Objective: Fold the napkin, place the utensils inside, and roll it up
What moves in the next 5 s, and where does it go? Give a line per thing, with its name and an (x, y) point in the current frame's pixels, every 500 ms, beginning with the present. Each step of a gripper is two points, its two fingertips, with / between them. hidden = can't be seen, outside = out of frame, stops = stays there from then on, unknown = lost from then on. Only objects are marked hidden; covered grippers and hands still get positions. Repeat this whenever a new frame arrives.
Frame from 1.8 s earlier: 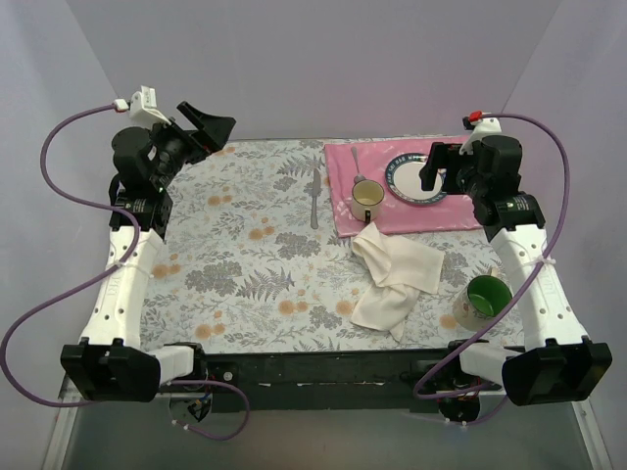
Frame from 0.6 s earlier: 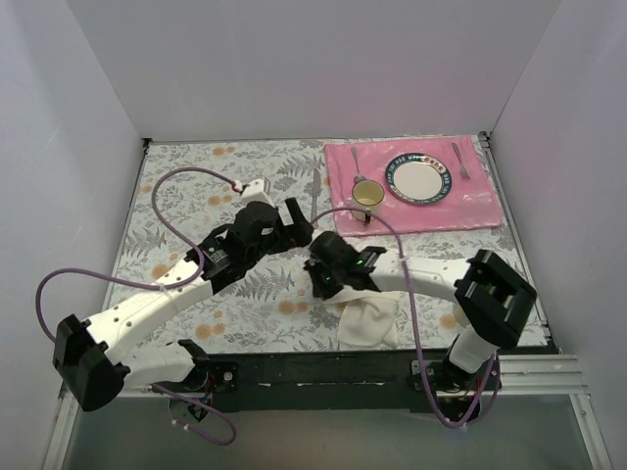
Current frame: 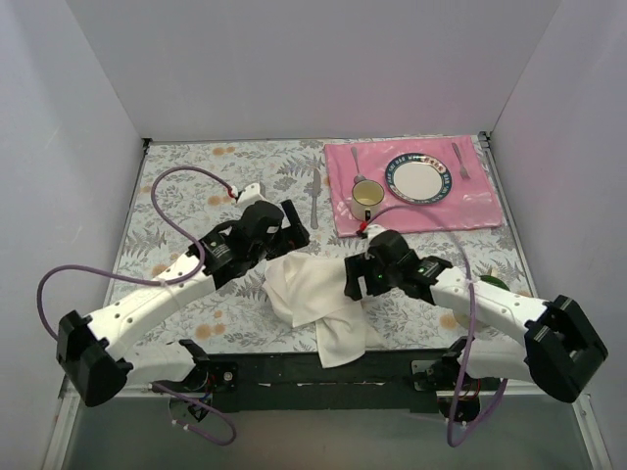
white cloth napkin: (323, 304) (323, 304) (320, 301) (310, 289) (204, 113) (262, 222) (266, 226) (267, 226) (267, 226) (250, 230) (247, 230)
robot's left gripper: (273, 245)/(308, 232) (251, 291)/(284, 277) (262, 293)/(287, 283) (247, 251)/(249, 250) (160, 101)/(164, 98) (166, 263)/(193, 234) (206, 229)/(232, 215) (227, 207)/(255, 206) (229, 208)/(231, 208) (130, 234)/(147, 220) (183, 234)/(198, 222)
robot's right gripper: (344, 293)/(368, 284) (351, 289)/(360, 287) (348, 295)/(351, 294) (325, 248)/(325, 248) (278, 116)/(278, 116) (304, 286)/(308, 285) (300, 262)/(308, 257) (311, 267)/(319, 262) (310, 268)/(318, 263) (290, 283)/(297, 278) (288, 283)/(297, 277)

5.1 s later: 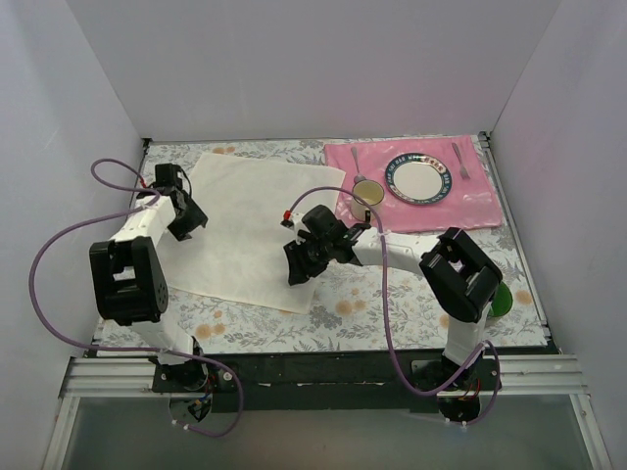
white cloth napkin: (247, 230) (247, 230) (247, 230) (247, 230) (246, 231) (246, 231) (238, 238) (228, 245) stops
robot's left gripper: (189, 236)/(201, 226) (138, 263)/(156, 231) (138, 271)/(151, 247) (148, 263)/(151, 257) (136, 260)/(144, 245) (166, 221)/(178, 209) (180, 241)/(189, 231) (152, 272)/(160, 252) (170, 233)/(177, 218) (167, 232)/(173, 216) (166, 222)/(174, 204)
robot's right gripper: (290, 282)/(298, 276) (291, 279)/(299, 272) (294, 278)/(302, 271) (294, 280)/(302, 273) (294, 281)/(302, 274) (294, 276)/(304, 271) (300, 244)/(312, 239) (294, 246)/(306, 240) (276, 280)/(280, 277) (296, 284)/(299, 282) (298, 267)/(309, 260)

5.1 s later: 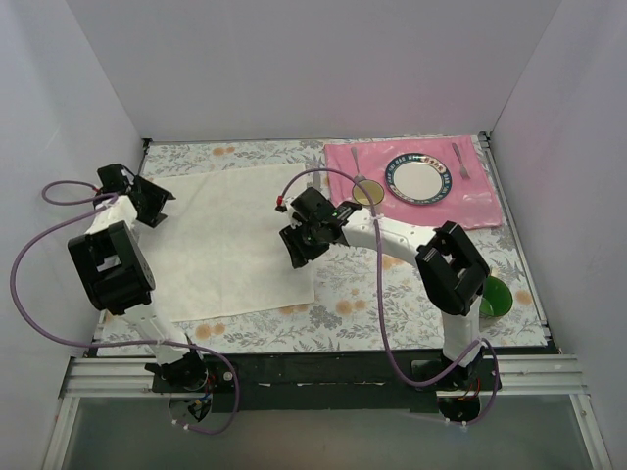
white cloth napkin: (224, 244) (223, 244) (226, 244) (227, 244) (227, 244) (227, 244) (227, 244) (227, 244) (227, 244) (228, 241) (241, 231)
robot's left gripper: (166, 215)/(174, 198) (168, 210)/(175, 196) (162, 209)/(171, 194) (191, 211)/(206, 193) (158, 266)/(178, 234) (142, 315)/(145, 282) (137, 331)/(134, 311) (134, 328)/(131, 313) (135, 328)/(134, 320) (128, 309)/(128, 307) (181, 234)/(183, 232)
robot's right gripper: (293, 266)/(304, 259) (291, 283)/(295, 280) (304, 284)/(311, 278) (309, 283)/(316, 278) (317, 287)/(324, 283) (310, 273)/(318, 267) (319, 278)/(326, 272) (321, 281)/(328, 275) (321, 281)/(328, 274) (321, 280)/(328, 274) (328, 274)/(336, 268)

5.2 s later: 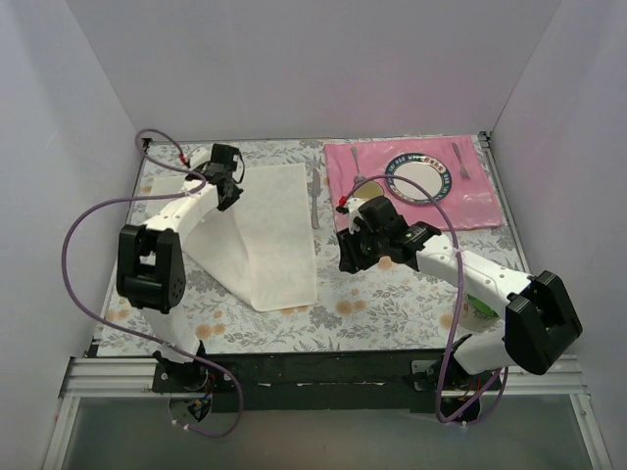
white cloth napkin: (247, 226) (252, 220) (255, 217) (257, 216) stops
robot's left gripper: (226, 202)/(227, 201) (255, 173)/(257, 172) (272, 167)/(273, 167) (282, 161)/(284, 160) (287, 161)/(289, 161) (291, 155)/(293, 155) (293, 159)/(295, 159) (296, 160)/(298, 159) (297, 165)/(299, 164) (298, 161)/(300, 161) (294, 159)/(310, 155)
robot's right gripper: (340, 268)/(348, 262) (350, 259)/(359, 255) (341, 269)/(350, 266) stops

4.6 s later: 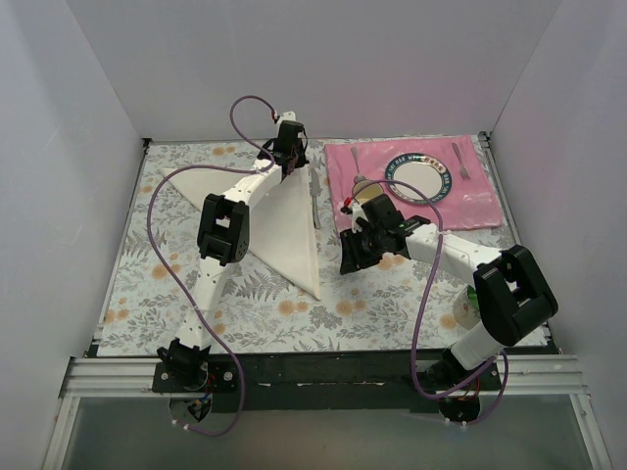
white cloth napkin: (261, 213) (261, 213) (261, 213) (261, 213) (261, 213) (253, 222) (249, 227) stops
robot's left gripper: (299, 159)/(301, 159) (294, 157)/(315, 152) (232, 179)/(242, 172) (225, 204)/(234, 195) (217, 213)/(224, 205) (192, 241)/(198, 232) (243, 193)/(265, 182) (282, 172)/(291, 171) (289, 176)/(297, 176) stops
robot's right gripper: (341, 271)/(350, 268) (339, 273)/(348, 270) (314, 269)/(324, 265) (303, 284)/(313, 278) (305, 290)/(313, 287) (304, 315)/(308, 313) (315, 249)/(330, 244) (344, 254)/(359, 251) (348, 258)/(363, 255) stops

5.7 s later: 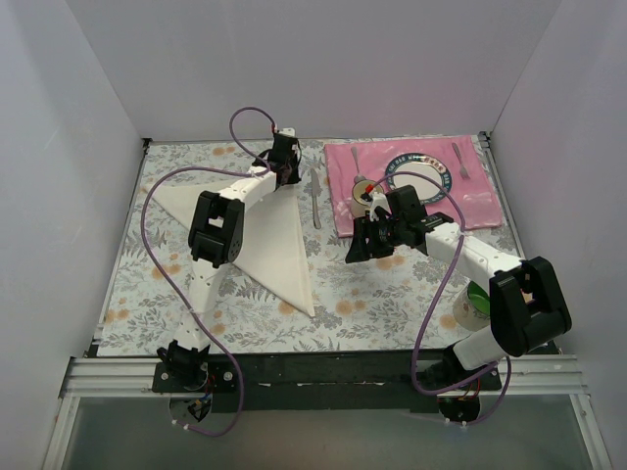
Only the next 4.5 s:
robot's left gripper: (288, 178)/(293, 177) (286, 178)/(289, 177) (287, 176)/(289, 175) (287, 172)/(289, 171) (286, 171)/(288, 170) (285, 171)/(288, 170) (285, 170)/(287, 170) (285, 168)/(287, 168) (287, 165)/(289, 164) (285, 172)/(295, 170)
robot's right gripper: (346, 260)/(360, 257) (346, 260)/(359, 257) (345, 260)/(358, 258) (345, 261)/(358, 258) (321, 285)/(332, 280) (307, 305)/(315, 298) (304, 306)/(311, 299) stops

